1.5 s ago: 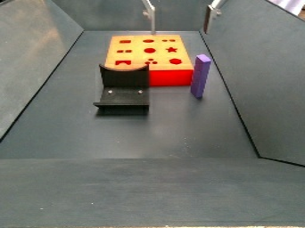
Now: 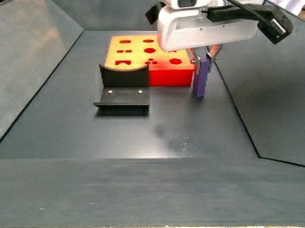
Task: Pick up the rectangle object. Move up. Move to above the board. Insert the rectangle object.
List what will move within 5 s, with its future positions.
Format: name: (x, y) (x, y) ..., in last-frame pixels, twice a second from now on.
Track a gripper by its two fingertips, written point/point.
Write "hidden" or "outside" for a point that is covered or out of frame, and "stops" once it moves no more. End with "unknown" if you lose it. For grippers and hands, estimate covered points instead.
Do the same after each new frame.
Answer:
purple rectangular block: (202, 76) (199, 75) (197, 70) (201, 51) (208, 29) (216, 7) (222, 1) hidden hidden hidden hidden
gripper: (194, 73)/(208, 70) (191, 70)/(205, 68) (188, 69)/(203, 67) (192, 49)/(208, 47) (200, 23)/(218, 21) outside outside outside outside outside outside

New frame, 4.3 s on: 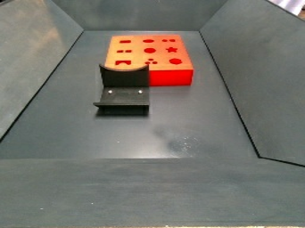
purple rectangular block: hidden hidden hidden hidden hidden hidden (146, 5) (136, 14) (126, 22) (120, 25) (128, 31)
gripper: outside outside outside outside outside outside outside (134, 5)/(134, 8) (125, 15)/(123, 19) (118, 17)/(117, 21) (126, 21)/(126, 25)

